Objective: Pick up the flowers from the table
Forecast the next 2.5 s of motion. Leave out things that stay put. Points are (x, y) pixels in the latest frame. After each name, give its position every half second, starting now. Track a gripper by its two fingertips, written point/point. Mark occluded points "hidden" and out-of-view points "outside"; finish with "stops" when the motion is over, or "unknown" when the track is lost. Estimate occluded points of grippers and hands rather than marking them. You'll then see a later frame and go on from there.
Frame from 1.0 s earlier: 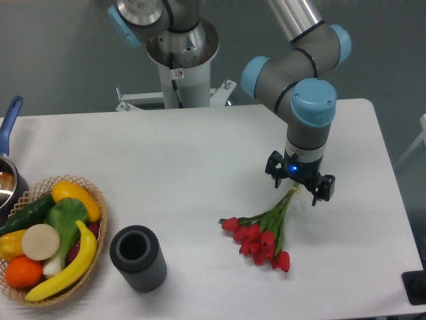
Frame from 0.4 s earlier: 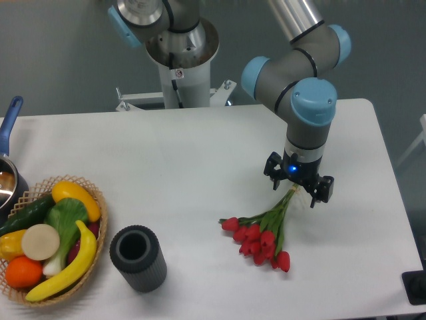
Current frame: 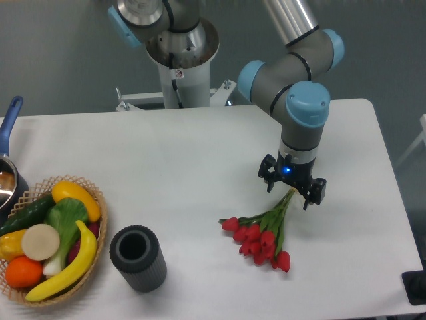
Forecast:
bunch of red tulips: (267, 227) (267, 227) (267, 227) (262, 226) (271, 227) (289, 227)
gripper: (304, 206)/(270, 190) (302, 209)/(269, 193) (288, 219)/(257, 201) (270, 225)/(264, 221) (270, 219)/(270, 219) (293, 216)/(292, 216)

